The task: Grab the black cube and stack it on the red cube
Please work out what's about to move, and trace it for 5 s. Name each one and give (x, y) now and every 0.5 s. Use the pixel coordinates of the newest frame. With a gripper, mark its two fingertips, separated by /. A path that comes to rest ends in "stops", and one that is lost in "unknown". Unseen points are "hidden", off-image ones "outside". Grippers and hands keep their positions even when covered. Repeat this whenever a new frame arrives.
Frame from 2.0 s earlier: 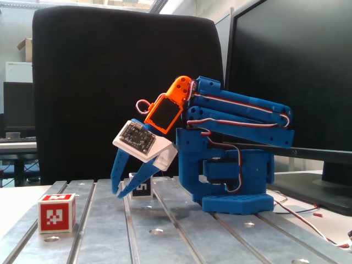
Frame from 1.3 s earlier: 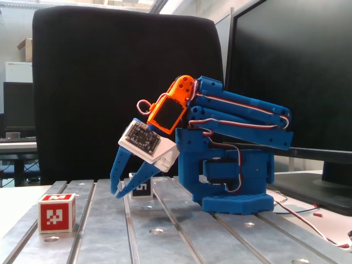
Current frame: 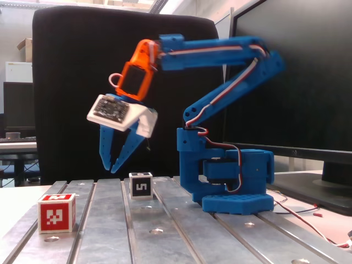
gripper: (110, 173)/(109, 173) (117, 157)/(117, 157) (141, 160)/(141, 160) (149, 166)/(146, 166) (156, 171)/(131, 174) (156, 177)/(130, 181) (154, 187)/(129, 189) (154, 188)/(129, 190) (154, 188)/(136, 190) (154, 188)/(138, 189) (155, 188)/(139, 189)

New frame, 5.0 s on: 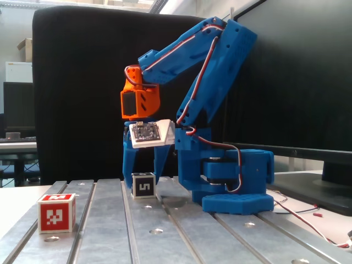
black cube: (143, 185) (129, 168) (99, 155) (68, 152) (64, 160) (59, 168) (56, 175) (56, 178) (56, 181) stops
gripper: (155, 188)/(139, 189) (141, 171)/(125, 173) (111, 158)/(94, 159) (83, 155)/(61, 156) (82, 161)/(57, 162) (74, 174)/(50, 176) (73, 177)/(49, 179) (70, 179)/(45, 181) (76, 185)/(52, 187) (76, 185)/(52, 187) (74, 184)/(19, 189)

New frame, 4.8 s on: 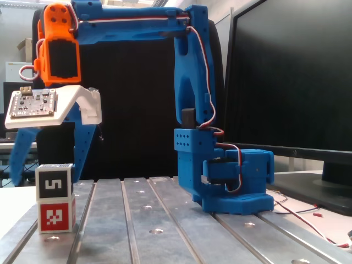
gripper: (74, 186)/(34, 189) (81, 180)/(26, 188) (71, 150)/(14, 153) (61, 142)/(35, 142) (61, 156)/(60, 156) (85, 172)/(84, 172) (91, 172)/(90, 172) (94, 178)/(94, 178) (103, 189)/(102, 189) (107, 192)/(107, 192) (114, 197)/(114, 196)

